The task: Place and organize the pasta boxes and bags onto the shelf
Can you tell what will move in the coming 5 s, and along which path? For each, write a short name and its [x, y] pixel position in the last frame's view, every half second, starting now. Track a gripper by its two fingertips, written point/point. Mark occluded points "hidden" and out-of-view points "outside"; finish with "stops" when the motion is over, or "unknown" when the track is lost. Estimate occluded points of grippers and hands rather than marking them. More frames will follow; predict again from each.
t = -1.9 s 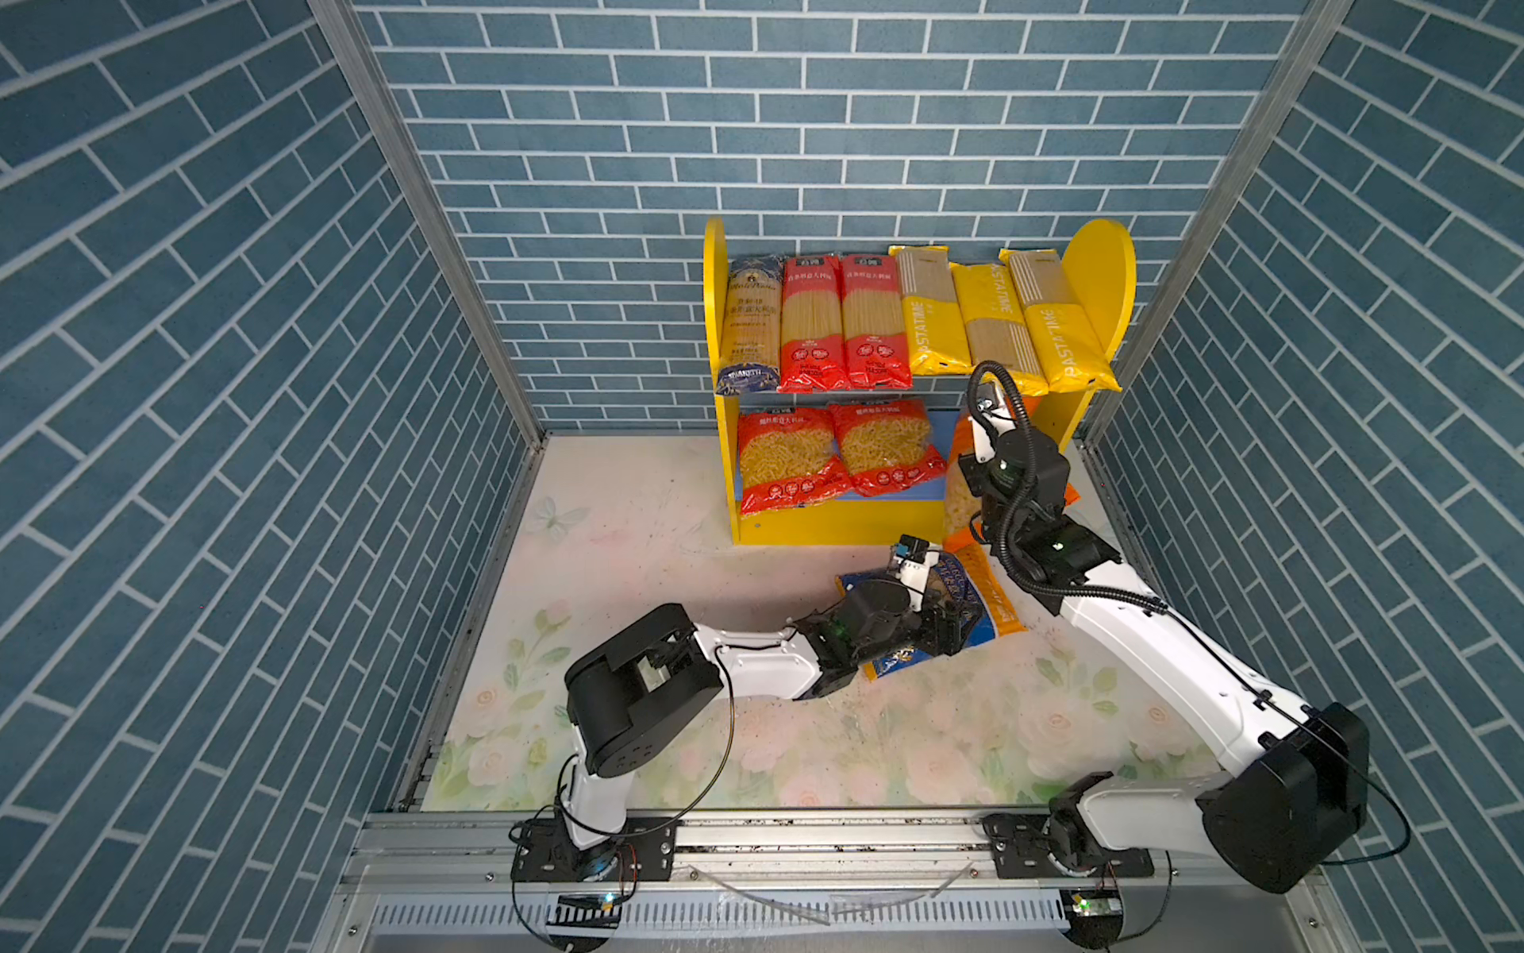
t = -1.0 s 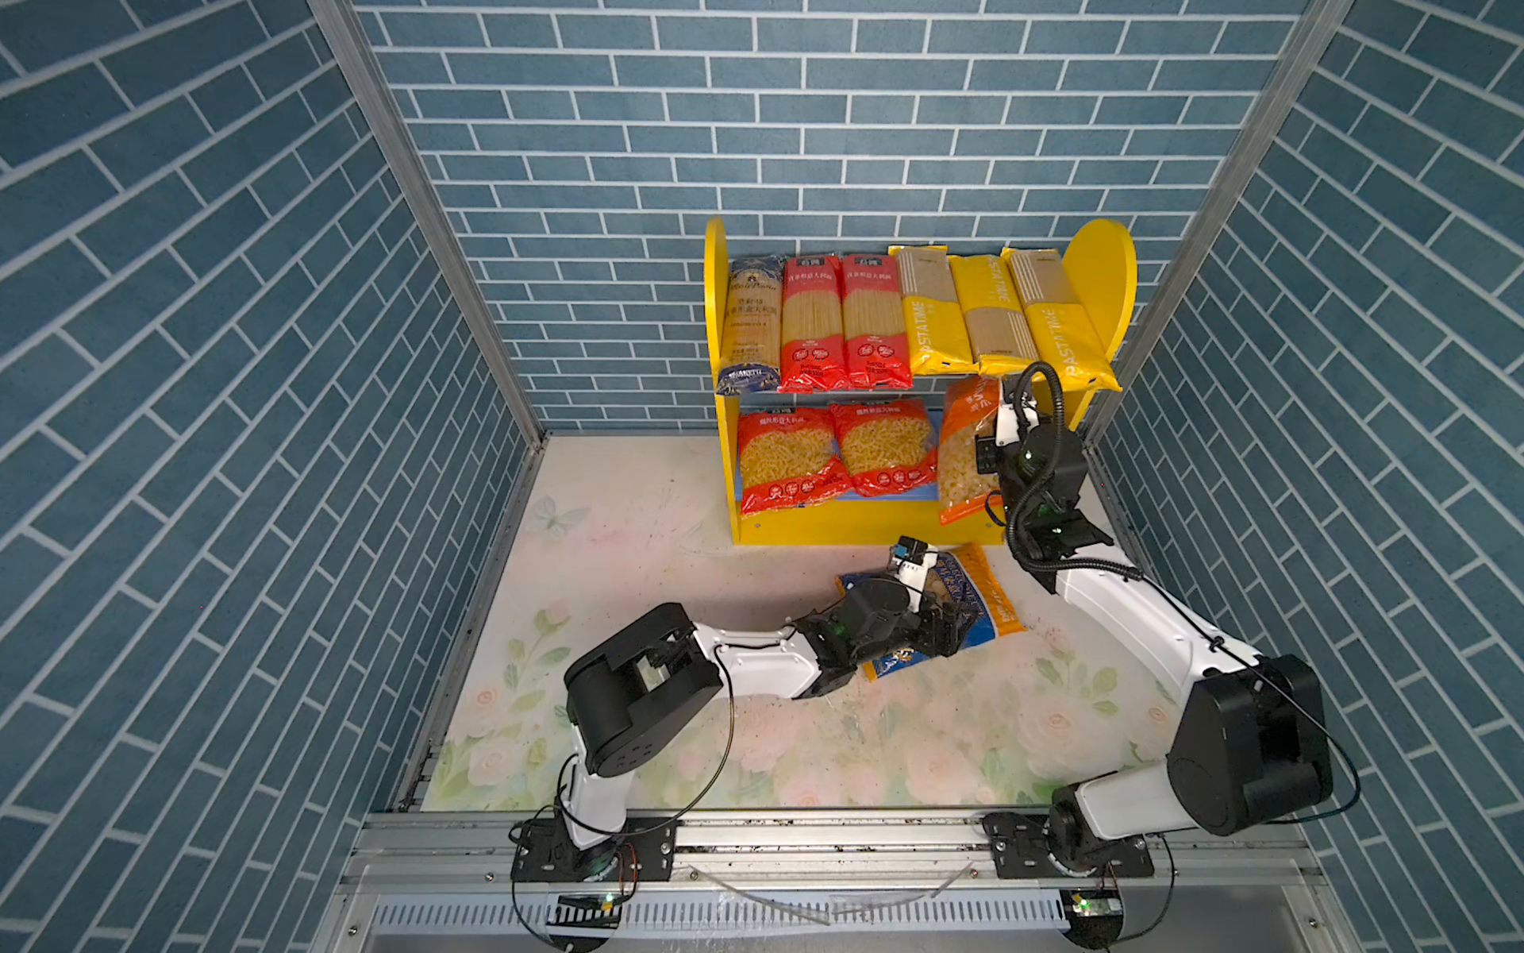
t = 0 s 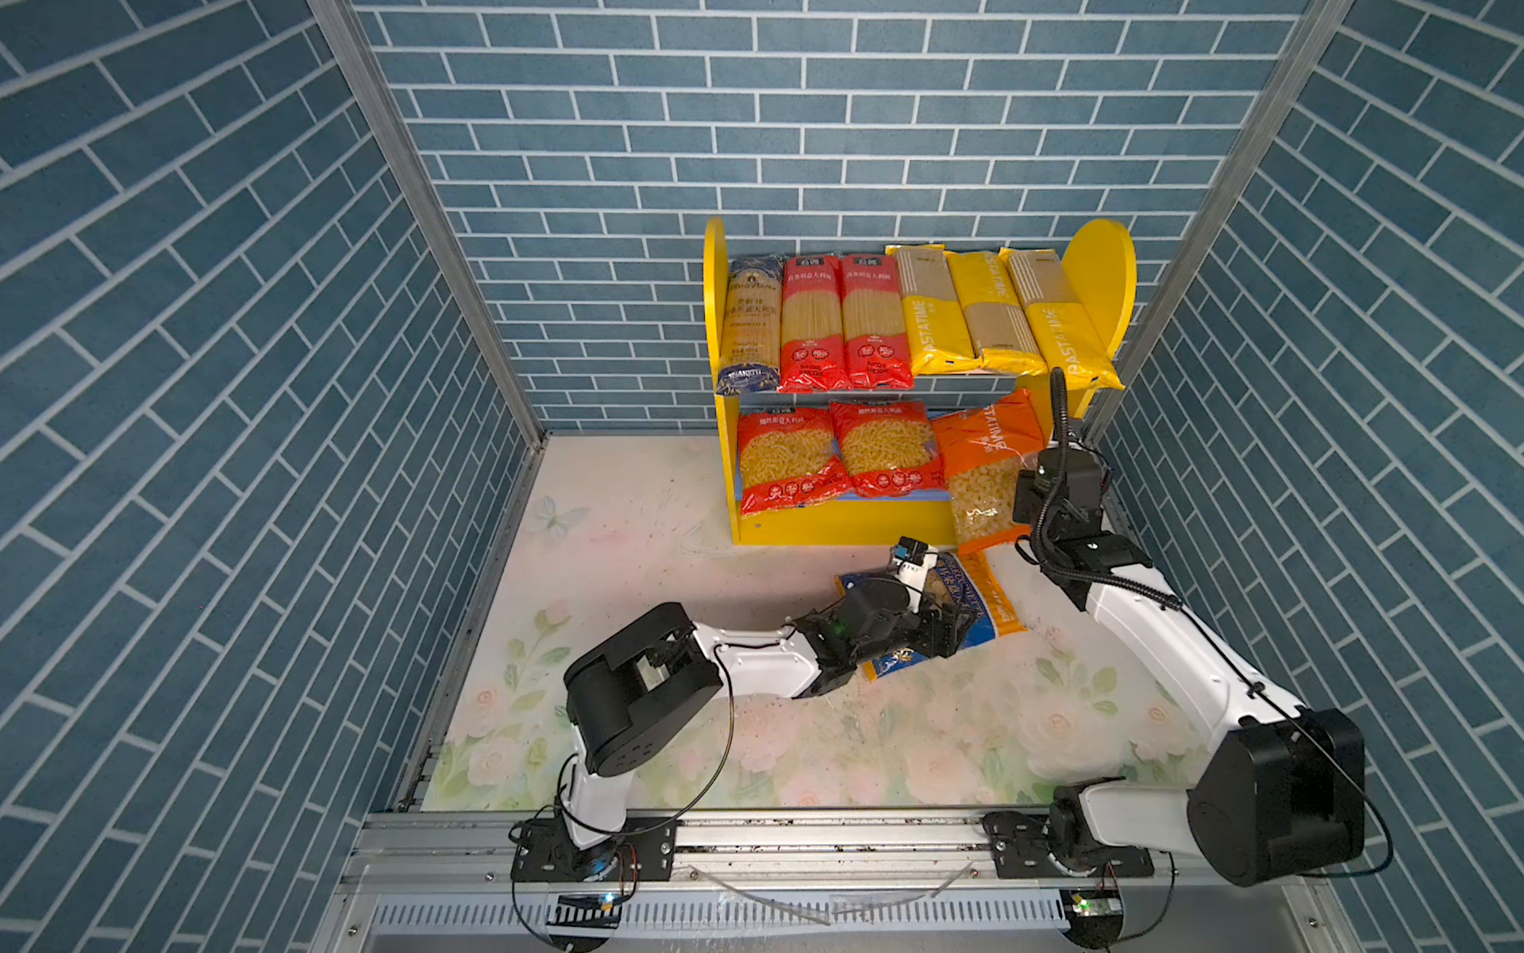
robot's left gripper: [935, 597]/[974, 613] [914, 586]/[955, 603] [901, 597]/[943, 613] [897, 597]/[940, 613] [892, 602]/[934, 618] [889, 602]/[931, 617] [888, 603]/[930, 618] [863, 590]/[909, 608] [797, 587]/[844, 597] [765, 602]/[812, 607] [750, 601]/[797, 604]
robot's right gripper: [1035, 475]/[1075, 479] [1014, 537]/[1057, 550] [994, 546]/[1024, 574] [985, 524]/[997, 548] [990, 518]/[991, 521] [993, 486]/[993, 487] [983, 465]/[983, 465] [981, 477]/[982, 493] [954, 502]/[961, 522] [902, 507]/[911, 524] [901, 478]/[909, 494]

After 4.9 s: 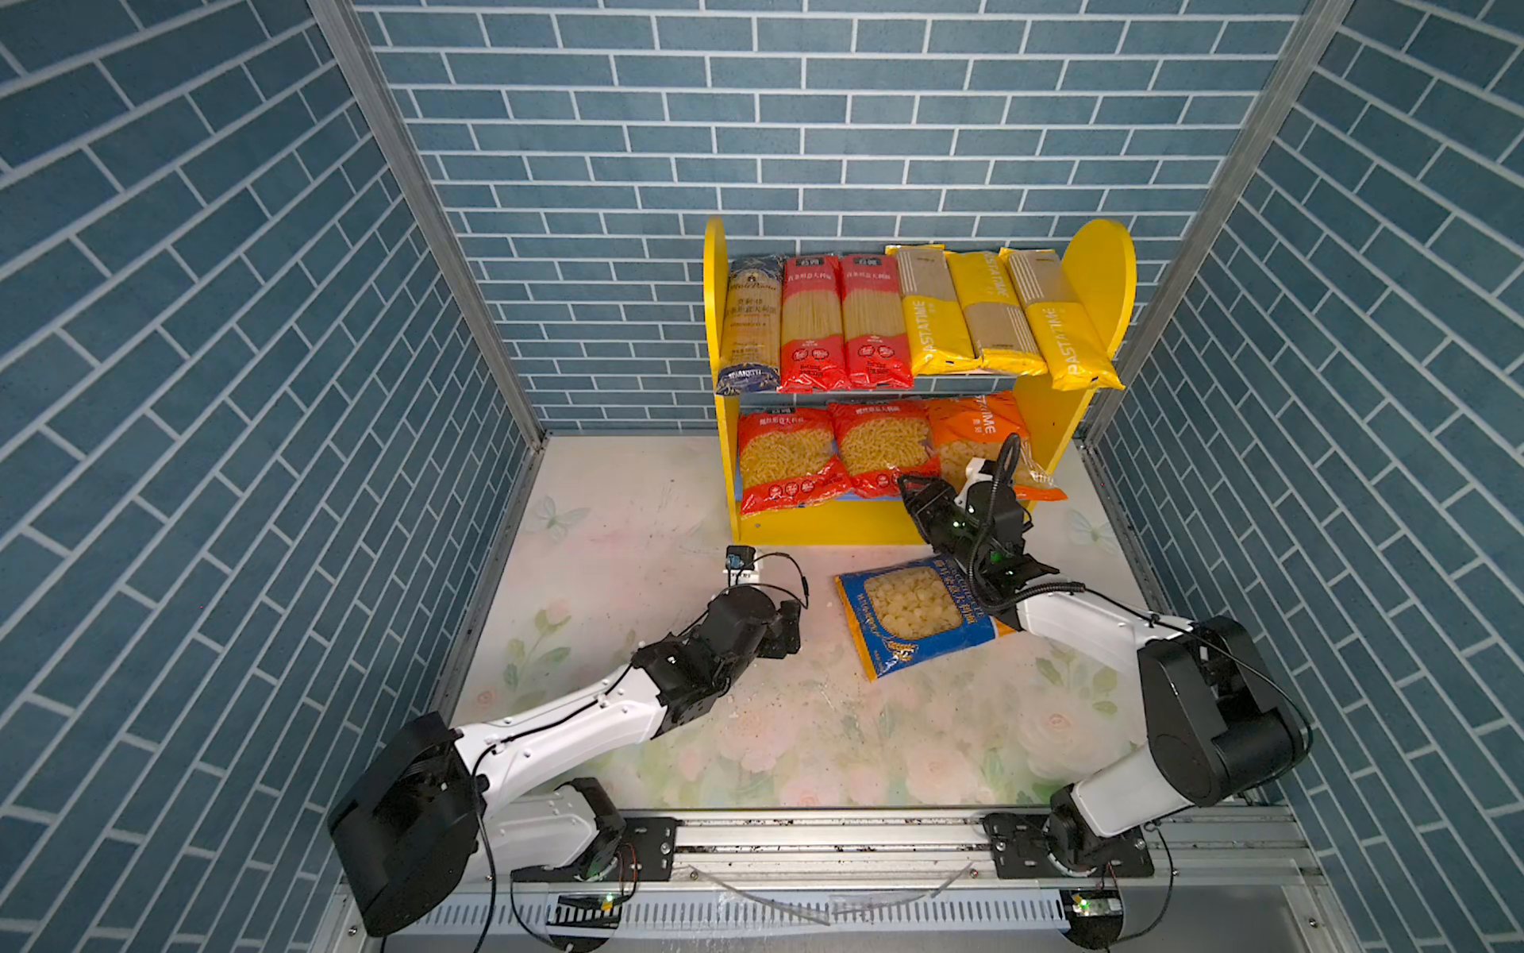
robot's left gripper: [751, 602]/[799, 605] [741, 606]/[789, 608] [738, 605]/[787, 607] [760, 610]/[806, 609] [804, 630]/[848, 631] [825, 648]/[866, 646] [792, 623]/[833, 617] [825, 626]/[864, 623] [858, 624]/[878, 622] [871, 618]/[874, 618] [901, 676]/[919, 684]
robot's right gripper: [900, 479]/[909, 495] [891, 481]/[893, 485] [882, 483]/[883, 483] [883, 497]/[893, 510] [912, 593]/[930, 605] [989, 608]/[1015, 631] [952, 623]/[976, 641] [950, 619]/[973, 648] [957, 620]/[966, 633] [959, 615]/[964, 619] [974, 610]/[997, 632]

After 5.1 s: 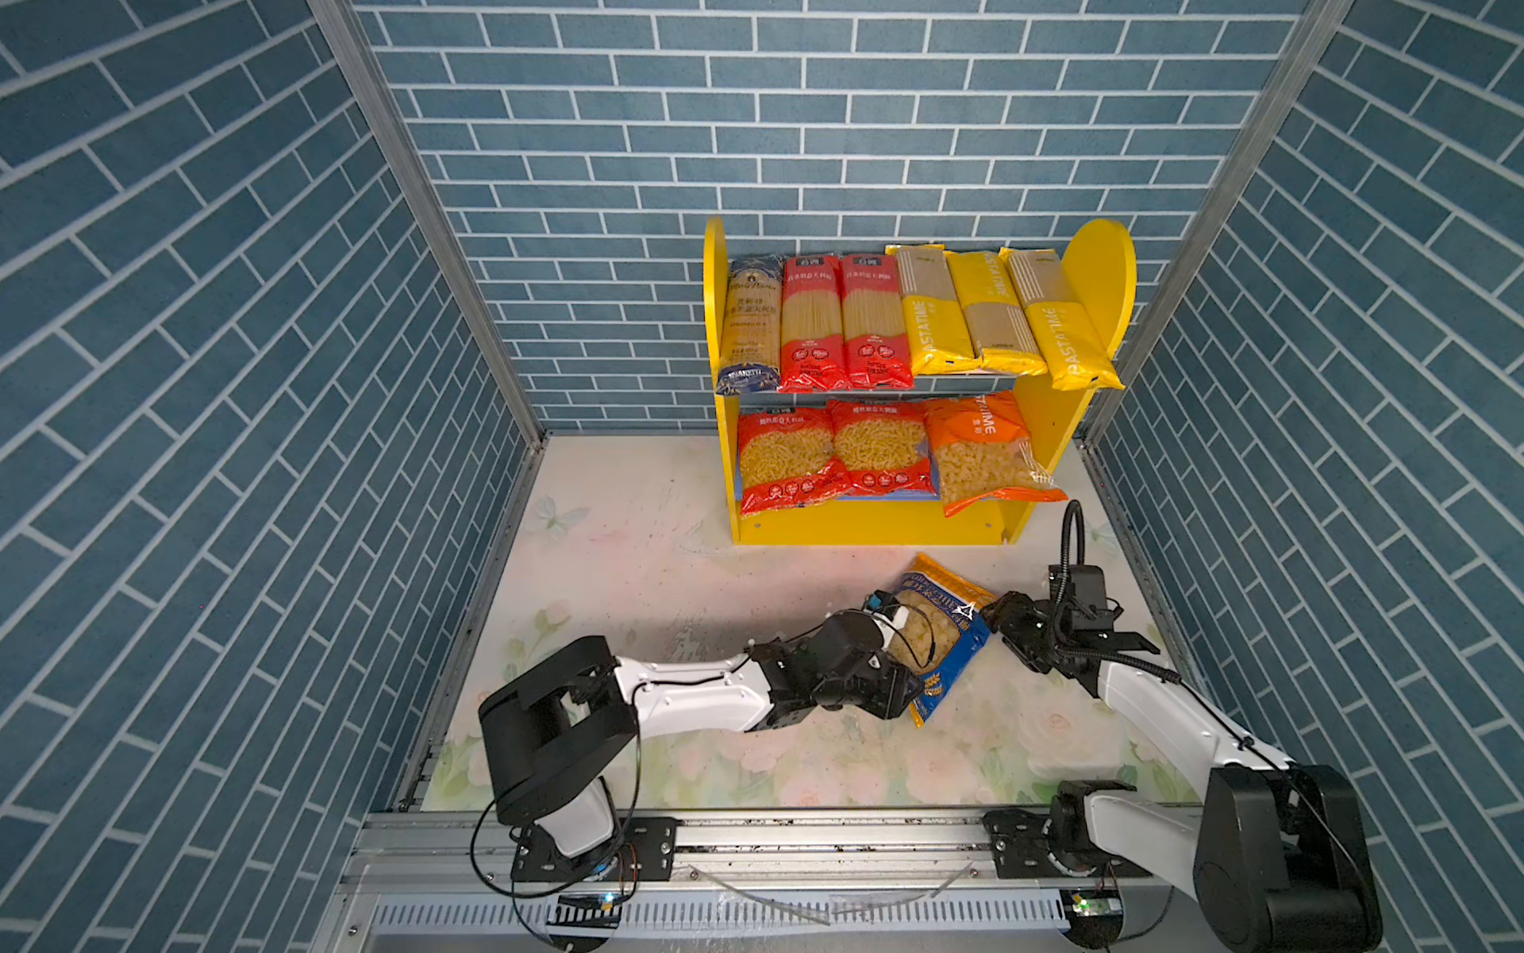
blue pasta bag: [922, 636] [919, 636] [922, 636] [922, 632] [917, 629] [906, 620] [889, 613] [882, 597] [875, 580] stops
robot's left gripper: [899, 677]/[923, 688] [836, 618]/[876, 632] [837, 652]/[873, 655] [860, 650]/[871, 650] [862, 646]/[864, 646] [850, 637]/[852, 637] [833, 635]/[834, 636] [826, 596]/[827, 596] stops
robot's right gripper: [980, 613]/[1004, 637] [978, 622]/[1003, 649] [970, 624]/[994, 648] [972, 596]/[983, 607] [978, 598]/[979, 599] [965, 582]/[965, 583] [948, 579]/[949, 579] [938, 535]/[938, 535] [939, 533]/[944, 539] [939, 546]/[955, 564] [921, 572]/[941, 594]

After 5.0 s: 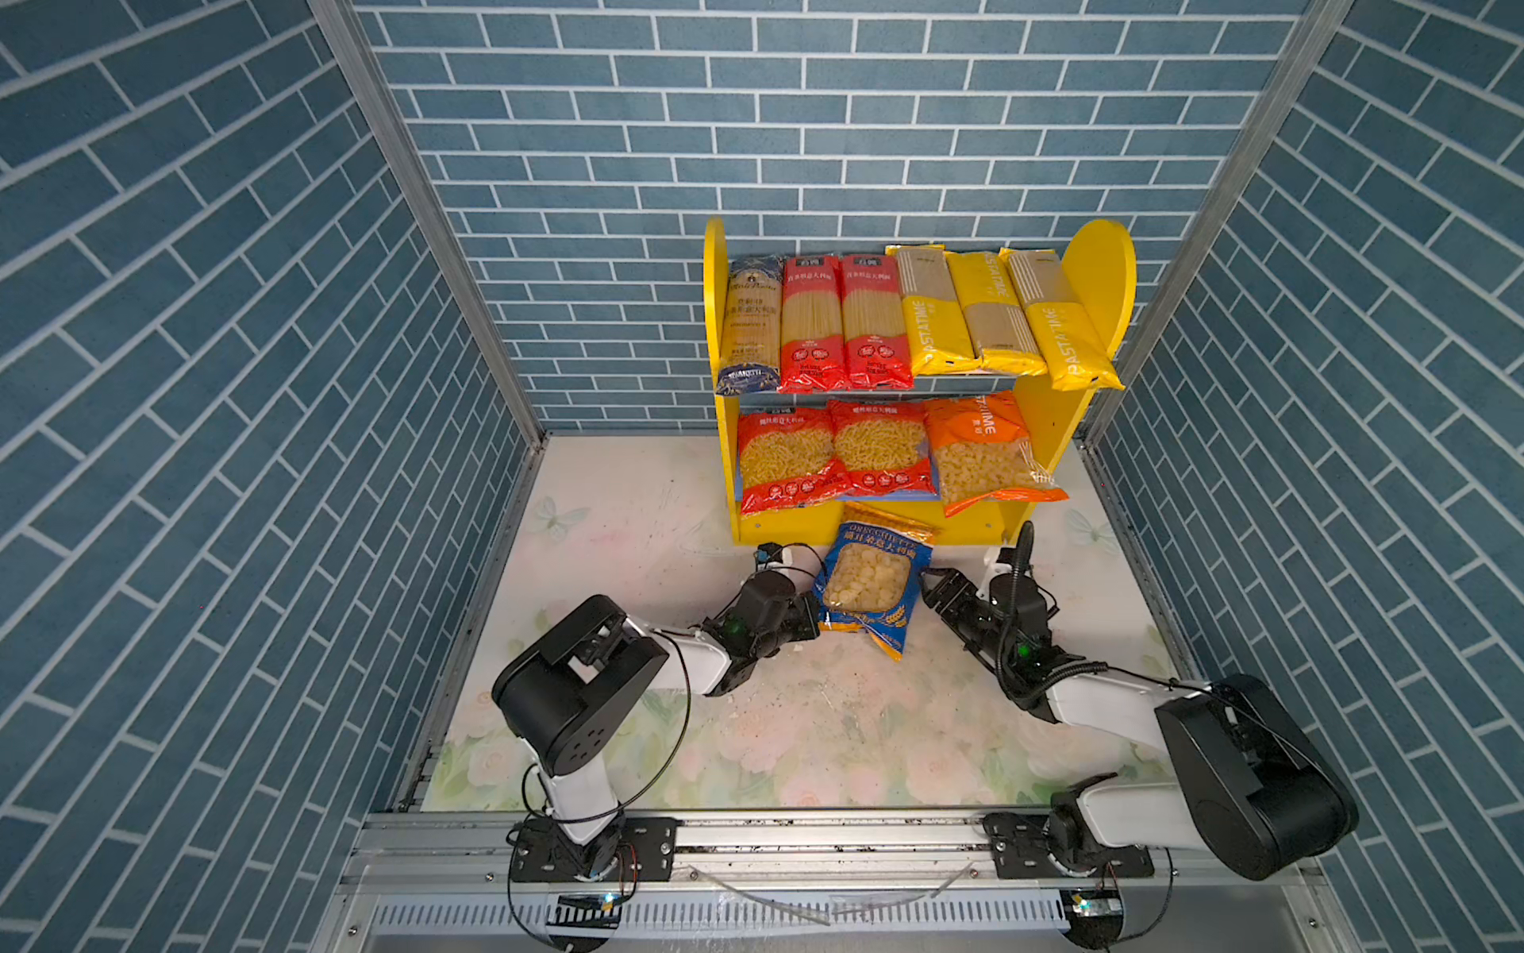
blue pasta bag: [874, 579] [879, 571] [877, 556] [870, 536] [877, 538] [879, 533] [868, 510] stops
robot's left gripper: [816, 602]/[817, 601] [830, 600]/[832, 600] [835, 573]/[836, 573] [829, 572]/[830, 572] [837, 571]/[838, 571] [845, 563]/[846, 562] [844, 530]/[845, 530] [816, 557]/[840, 553] [818, 572]/[843, 565] [831, 540]/[833, 540] [829, 547]/[835, 545]
robot's right gripper: [921, 572]/[941, 594] [903, 584]/[920, 602] [901, 561]/[905, 564] [891, 528]/[896, 533] [925, 543]/[938, 561] [906, 582]/[921, 605] [900, 519]/[905, 529] [894, 533]/[903, 548] [889, 553]/[898, 569] [876, 526]/[879, 531] [877, 532]/[881, 539]

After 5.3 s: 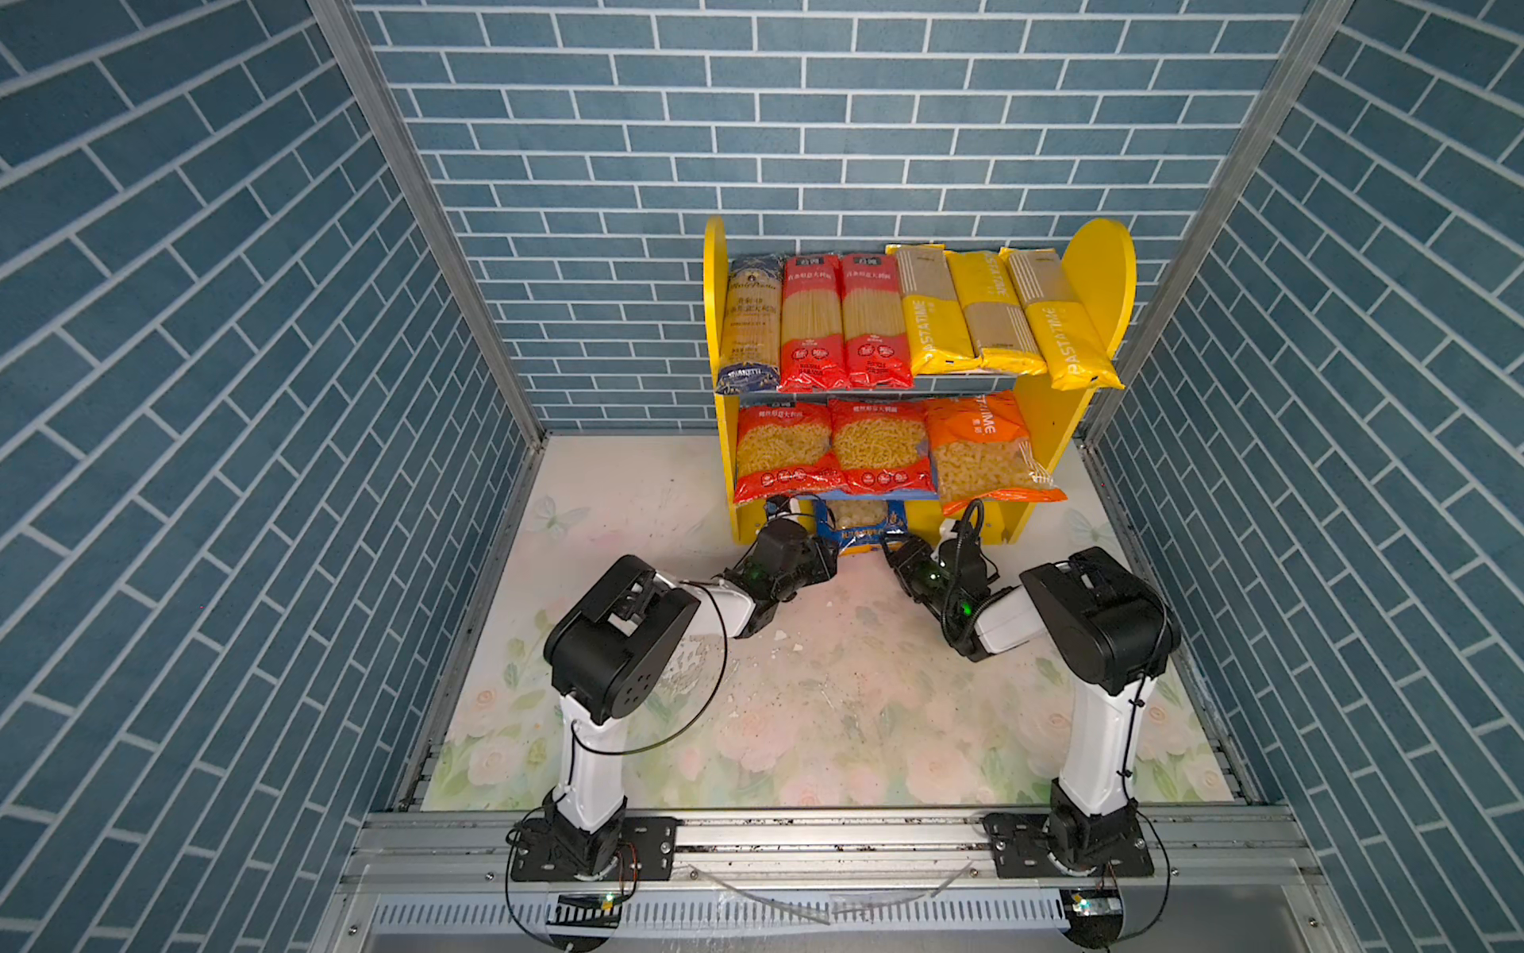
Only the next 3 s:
robot's left gripper: [814, 551]/[836, 545] [796, 569]/[821, 564] [750, 565]/[781, 563] [649, 572]/[702, 579] [588, 585]/[641, 580] [587, 574]/[641, 570] [575, 565]/[636, 557]
robot's right gripper: [881, 538]/[890, 555] [897, 542]/[907, 559] [910, 547]/[926, 559] [1067, 554]/[1105, 573] [1069, 568]/[1113, 588] [1071, 573]/[1118, 595] [1059, 563]/[1107, 580]

